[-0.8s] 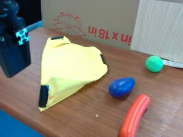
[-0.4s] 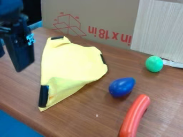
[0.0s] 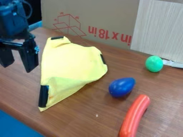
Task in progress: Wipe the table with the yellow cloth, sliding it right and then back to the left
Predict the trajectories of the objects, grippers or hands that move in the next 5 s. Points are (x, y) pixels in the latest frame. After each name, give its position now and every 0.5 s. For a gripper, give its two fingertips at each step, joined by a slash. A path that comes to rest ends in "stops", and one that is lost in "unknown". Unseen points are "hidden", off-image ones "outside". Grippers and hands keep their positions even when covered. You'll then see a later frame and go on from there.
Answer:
yellow cloth: (69, 69) (69, 69) (69, 69) (69, 69) (69, 69) (73, 67) (82, 64) (99, 64) (107, 65) (102, 68) (88, 69)
black robot gripper: (5, 67)/(28, 72) (18, 60)/(39, 63) (31, 54)/(50, 56) (42, 59)/(60, 60) (51, 64)/(69, 65) (59, 63)/(77, 65) (70, 61)/(88, 62) (86, 61)/(104, 62) (93, 63)/(112, 64) (87, 65)/(105, 67) (72, 64)/(89, 67)

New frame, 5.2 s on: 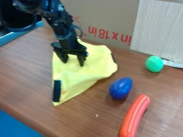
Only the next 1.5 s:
yellow cloth: (80, 68) (69, 68) (58, 67) (47, 67)
black robot gripper: (65, 63)/(82, 66) (54, 63)/(71, 67) (43, 64)/(61, 67) (32, 65)/(50, 67)

